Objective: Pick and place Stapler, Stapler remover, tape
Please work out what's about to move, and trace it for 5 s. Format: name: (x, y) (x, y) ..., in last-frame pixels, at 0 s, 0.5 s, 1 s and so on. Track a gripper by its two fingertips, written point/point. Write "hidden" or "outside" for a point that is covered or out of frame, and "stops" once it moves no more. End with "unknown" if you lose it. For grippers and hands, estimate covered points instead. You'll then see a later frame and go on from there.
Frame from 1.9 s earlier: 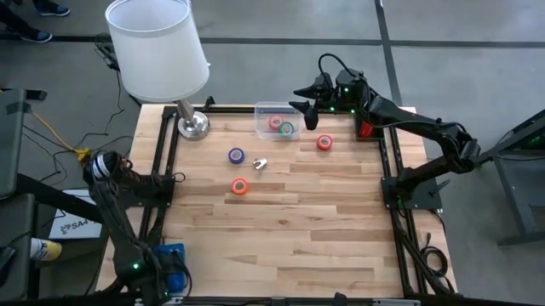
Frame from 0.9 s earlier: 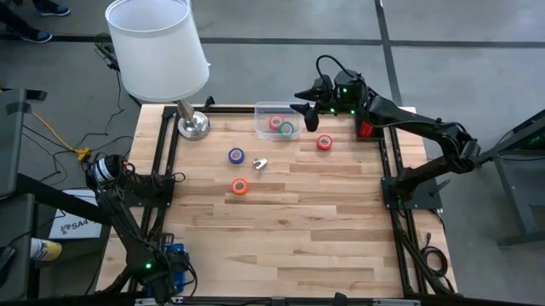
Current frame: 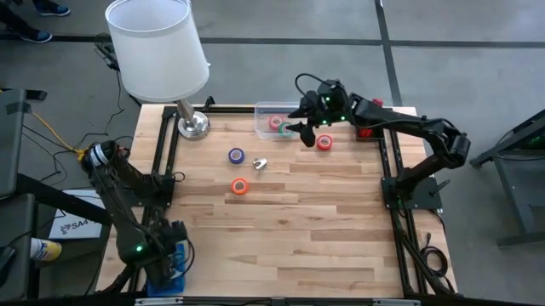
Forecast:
robot's left gripper: (169, 230)/(171, 240) (200, 200)/(204, 209) (214, 168)/(220, 176) (225, 147)/(231, 155) (233, 147)/(238, 155) (219, 142)/(224, 149) (213, 144)/(218, 151) (213, 146)/(218, 154) (214, 148)/(218, 155) stops
robot's right gripper: (286, 127)/(288, 117) (284, 132)/(285, 122) (284, 132)/(286, 122) (282, 136)/(284, 122) (276, 153)/(276, 140) (266, 160)/(265, 147) (264, 169)/(262, 156) (264, 169)/(262, 157) (263, 171)/(263, 158) (259, 177)/(259, 168) (258, 180)/(258, 177)

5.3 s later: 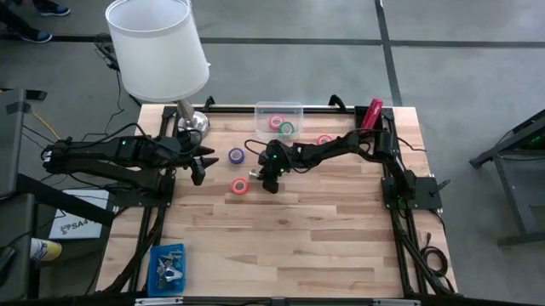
silver staple remover: (255, 174) (256, 171) (258, 165) (266, 152) (274, 139) (277, 131) (270, 132) (262, 135) (257, 136) stops
robot's left gripper: (215, 151)/(218, 159) (215, 151)/(219, 158) (221, 147)/(224, 155) (234, 143)/(237, 152) (242, 134)/(247, 147) (255, 128)/(261, 144) (257, 126)/(263, 142) (257, 126)/(263, 142) (257, 126)/(263, 142) (257, 126)/(263, 142) (258, 131)/(261, 137)
robot's right gripper: (258, 180)/(258, 177) (258, 178)/(258, 175) (261, 170)/(261, 167) (268, 157)/(269, 153) (278, 145)/(279, 140) (278, 135)/(278, 130) (274, 138)/(274, 133) (262, 141)/(262, 136) stops

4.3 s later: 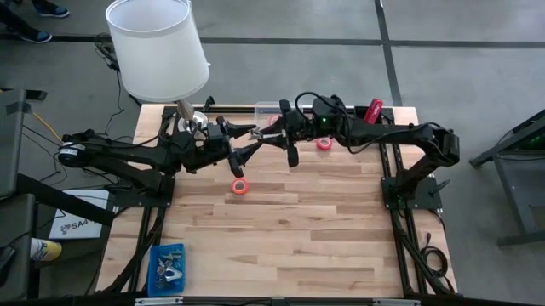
silver staple remover: (256, 134) (256, 134) (256, 134) (253, 132) (233, 136) (213, 172) hidden hidden hidden hidden hidden
robot's left gripper: (257, 126)/(263, 142) (257, 128)/(262, 139) (258, 131)/(261, 137) (255, 128)/(258, 134) (234, 130)/(236, 134) (218, 166)/(220, 170) (183, 206)/(185, 209) (172, 230)/(175, 234) (169, 253)/(171, 258) (174, 259)/(176, 265) (162, 260)/(167, 273)
robot's right gripper: (259, 140)/(258, 135) (258, 140)/(258, 135) (259, 142)/(258, 137) (264, 144)/(263, 130) (280, 126)/(285, 113) (292, 118)/(299, 108) stops

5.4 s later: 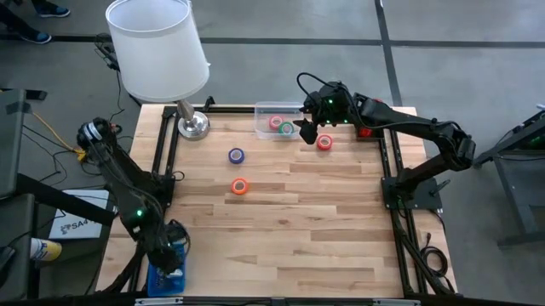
robot's left gripper: (161, 257)/(169, 269) (196, 217)/(206, 224) (210, 192)/(221, 196) (224, 176)/(236, 180) (233, 173)/(243, 176) (233, 168)/(244, 171) (233, 163)/(244, 165) (233, 163)/(244, 165) (235, 170)/(245, 173) (233, 178)/(243, 182) (229, 177)/(238, 182)

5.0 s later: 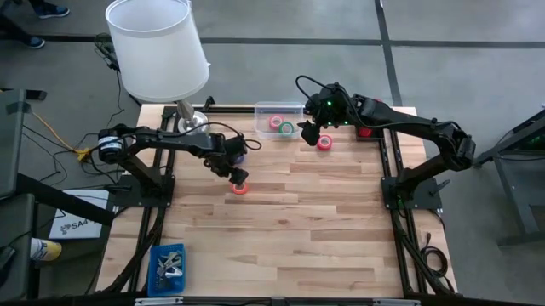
orange tape roll: (239, 186) (239, 186) (245, 181) (256, 166) (266, 136) (269, 123) stops
robot's left gripper: (229, 177)/(238, 182) (229, 180)/(237, 185) (233, 184)/(234, 185) (254, 162)/(255, 162) (259, 128)/(260, 129) (267, 113)/(269, 114) (266, 111)/(268, 112) (262, 114)/(266, 116) (258, 115)/(264, 118) (247, 134)/(251, 139) (236, 156)/(238, 161)

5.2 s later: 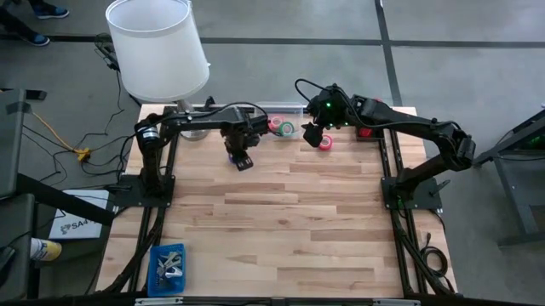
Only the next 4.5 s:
blue tape roll: (236, 156) (236, 156) (236, 156) (236, 156) (236, 156) hidden hidden hidden hidden (276, 121)
robot's left gripper: (235, 156)/(237, 161) (234, 156)/(237, 162) (237, 157)/(240, 162) (238, 159)/(240, 164) (237, 162)/(238, 164) (245, 156)/(245, 157) (269, 136)/(269, 137) (272, 118)/(273, 120) stops
robot's right gripper: (302, 126)/(308, 116) (302, 126)/(308, 116) (302, 126)/(308, 116) (302, 126)/(308, 116) (302, 126)/(309, 116) (302, 126)/(309, 116) (302, 126)/(309, 116) (305, 119)/(314, 110) (309, 113)/(319, 106) (309, 115)/(319, 107)

